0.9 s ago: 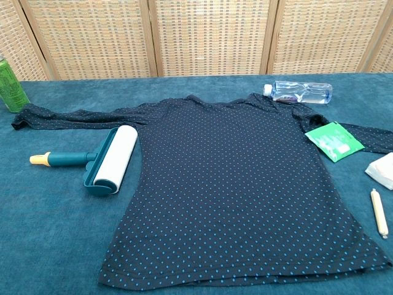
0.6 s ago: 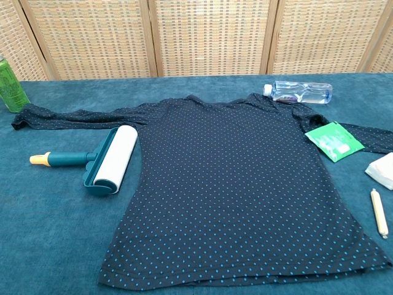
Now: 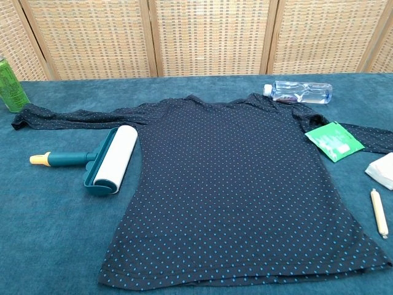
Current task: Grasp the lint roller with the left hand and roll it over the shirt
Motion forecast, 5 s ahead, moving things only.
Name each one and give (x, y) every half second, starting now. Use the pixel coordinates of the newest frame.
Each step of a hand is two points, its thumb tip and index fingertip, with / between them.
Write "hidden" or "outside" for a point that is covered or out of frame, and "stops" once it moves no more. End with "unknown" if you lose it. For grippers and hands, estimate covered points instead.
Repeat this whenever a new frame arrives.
teal lint roller with orange tip: (96, 160) (96, 160) (96, 160) (96, 160) (96, 160) (97, 160) (108, 150) (127, 128) (154, 137) (199, 138) (216, 142)
left robot hand: outside outside (23, 138)/(24, 119) (40, 151)/(43, 135) (53, 163)/(57, 148) (58, 170)/(61, 155) (65, 152)/(67, 138) (87, 129)/(90, 114) (115, 140)/(118, 125) (160, 142)/(161, 126) (174, 149)/(177, 133)

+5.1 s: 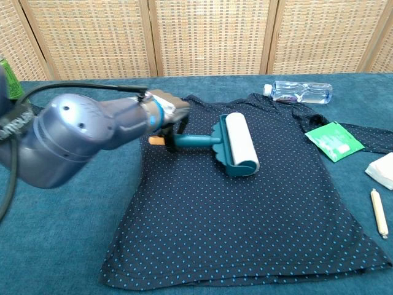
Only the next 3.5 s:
teal lint roller with orange tip: (217, 143) (152, 135) (139, 134) (181, 137) (212, 140) (181, 139) (134, 142) (122, 148)
left robot hand: (176, 151)/(179, 135) (113, 139)/(116, 123) (101, 138)/(104, 121) (141, 144)/(143, 129) (172, 148)/(174, 132) (141, 144)/(143, 129) (93, 146)/(99, 129) (74, 149)/(89, 128)

